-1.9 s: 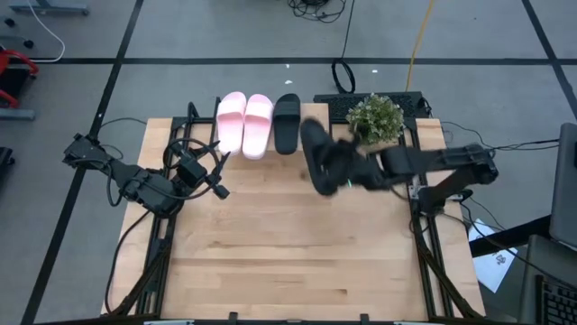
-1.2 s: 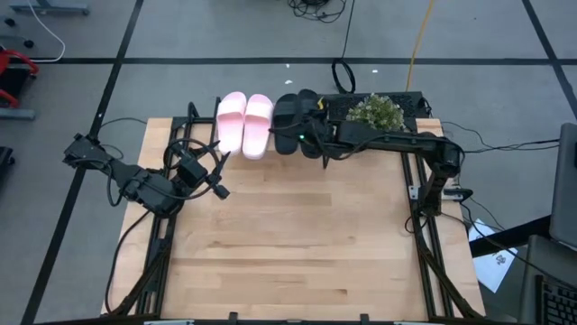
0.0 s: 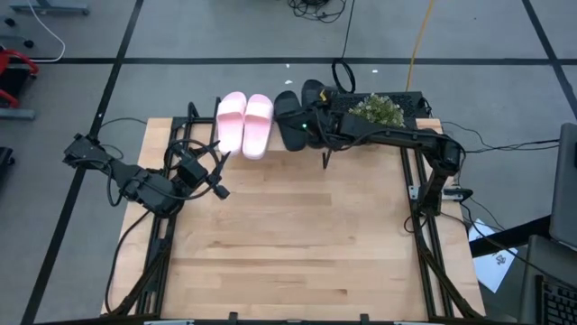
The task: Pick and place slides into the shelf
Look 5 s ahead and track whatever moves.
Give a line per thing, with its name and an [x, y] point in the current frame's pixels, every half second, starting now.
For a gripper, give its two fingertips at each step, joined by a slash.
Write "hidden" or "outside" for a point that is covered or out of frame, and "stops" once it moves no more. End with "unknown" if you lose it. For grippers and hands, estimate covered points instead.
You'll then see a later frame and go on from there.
black slide sandal: [315, 114] [315, 113] [315, 114] [314, 115] [313, 116] [311, 118] [310, 119] [309, 119] [307, 122] stops
robot's right gripper: [316, 100]/[316, 100] [317, 99]/[317, 99] [316, 101]/[316, 101] [313, 103]/[313, 103] [310, 106]/[310, 106] [309, 106]/[309, 106] [306, 107]/[306, 107] [306, 107]/[306, 107] [306, 110]/[306, 110] stops

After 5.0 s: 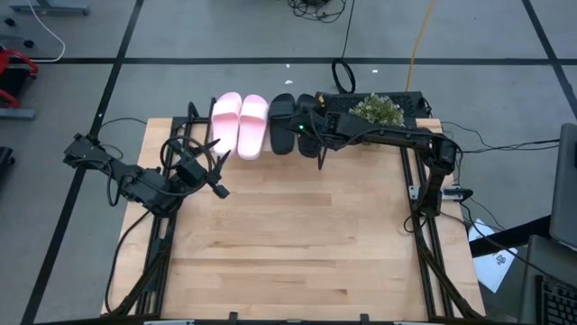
robot's left gripper: [220, 139]/[230, 149] [220, 139]/[230, 150] [220, 139]/[230, 150] [220, 139]/[230, 150] [220, 139]/[230, 150] [220, 139]/[230, 150] [220, 139]/[230, 150] [221, 140]/[231, 150] [214, 142]/[224, 152] [182, 150]/[189, 162] [189, 193]/[187, 206]
robot's right gripper: [310, 112]/[310, 112] [312, 114]/[312, 114] [308, 120]/[309, 117] [307, 120]/[309, 114] [307, 119]/[308, 113] [304, 120]/[305, 114] [301, 125]/[302, 119] [302, 125]/[303, 119] [308, 133]/[310, 126] [347, 135]/[353, 128] [358, 167]/[361, 160]

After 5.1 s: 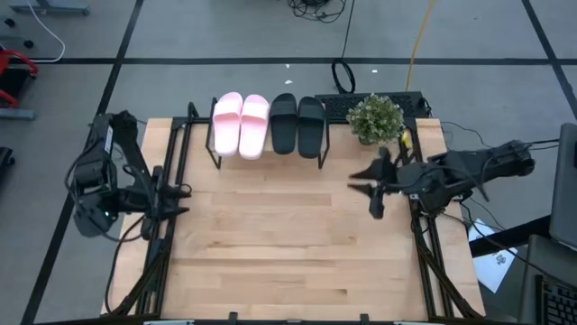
robot's left gripper: [191, 197]/[190, 209] [198, 191]/[198, 201] [212, 189]/[213, 199] [212, 177]/[213, 187] [220, 183]/[220, 193] [222, 186]/[223, 195] [226, 192]/[227, 200] stops
robot's right gripper: [349, 182]/[351, 175] [353, 181]/[353, 174] [362, 171]/[362, 164] [369, 175]/[369, 168] [366, 182]/[366, 177] [370, 184]/[369, 179] [364, 189]/[364, 184] [361, 190]/[360, 185] [360, 190]/[360, 185] [362, 202]/[361, 196] [362, 202]/[361, 196]

